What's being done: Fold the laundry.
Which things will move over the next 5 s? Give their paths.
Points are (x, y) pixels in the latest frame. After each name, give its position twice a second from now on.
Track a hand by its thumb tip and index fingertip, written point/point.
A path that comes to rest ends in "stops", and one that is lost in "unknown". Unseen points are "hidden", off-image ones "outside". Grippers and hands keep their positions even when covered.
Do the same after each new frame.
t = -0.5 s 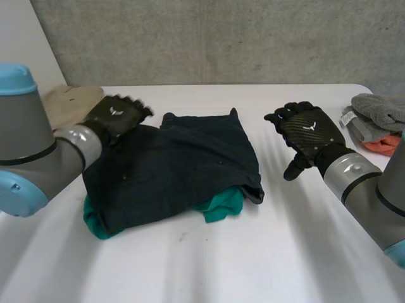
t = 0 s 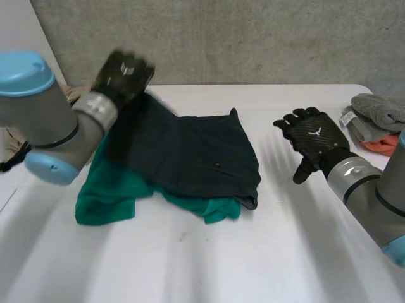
dark navy shorts: (185, 153) (215, 157) (244, 160) (259, 161) (260, 161) (249, 156) (223, 144) (187, 103) (187, 95) (193, 144) (189, 165)
green garment: (142, 183) (140, 176) (137, 168) (87, 145) (51, 132) stops
left robot hand: (139, 102)/(153, 73) (120, 113)/(131, 86) (101, 123)/(110, 99) (91, 139)/(102, 99) (109, 148)/(121, 93) (129, 136)/(139, 87) (129, 101)/(136, 77) outside outside (132, 83)/(145, 55) (125, 129)/(147, 88)
right robot hand: (297, 181)/(274, 124) (297, 184)/(277, 128) (297, 188)/(280, 133) (300, 173)/(281, 130) (278, 152)/(263, 128) (263, 137)/(252, 124) (284, 124)/(270, 109) outside outside (276, 95)/(263, 65) (261, 143)/(239, 90)

